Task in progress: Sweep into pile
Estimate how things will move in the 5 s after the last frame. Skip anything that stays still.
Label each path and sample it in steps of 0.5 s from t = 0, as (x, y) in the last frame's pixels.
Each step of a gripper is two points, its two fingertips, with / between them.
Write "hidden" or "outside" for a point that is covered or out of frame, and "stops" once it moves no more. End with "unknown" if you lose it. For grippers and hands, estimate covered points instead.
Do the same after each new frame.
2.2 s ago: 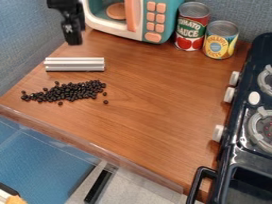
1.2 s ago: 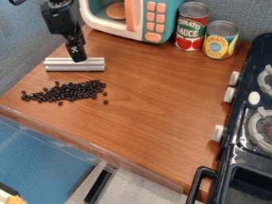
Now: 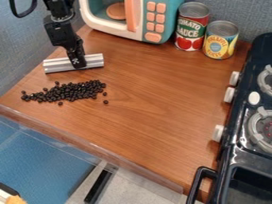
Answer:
silver aluminum bar: (74, 63) (74, 63) (70, 65) (63, 69) (55, 73) (49, 76) (44, 78) (42, 80) (41, 82) stops
black robot gripper: (80, 67)/(79, 57) (80, 68)/(79, 57) (78, 70)/(76, 59) (71, 73)/(68, 62) (64, 77)/(60, 66) (59, 78)/(54, 68) (55, 79)/(49, 69) (53, 80)/(46, 71) (51, 81)/(43, 73) stops

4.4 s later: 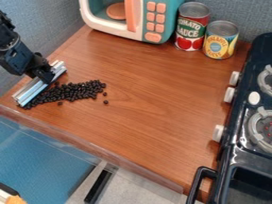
silver aluminum bar: (40, 83) (40, 83) (41, 84) (45, 86) (49, 88) (53, 91) (45, 78) (34, 62) (21, 50) (31, 46) (45, 21)
black beans: (70, 93) (70, 93) (70, 93) (72, 94) (73, 95) (76, 96) stops
black robot gripper: (50, 81)/(42, 74) (50, 81)/(42, 74) (52, 81)/(43, 75) (55, 83)/(47, 77) (59, 85)/(51, 79) (63, 87)/(54, 81) (55, 74)/(47, 67) (44, 60)/(37, 50) (29, 53)/(23, 41) (39, 50)/(41, 39) (51, 27)/(52, 15)

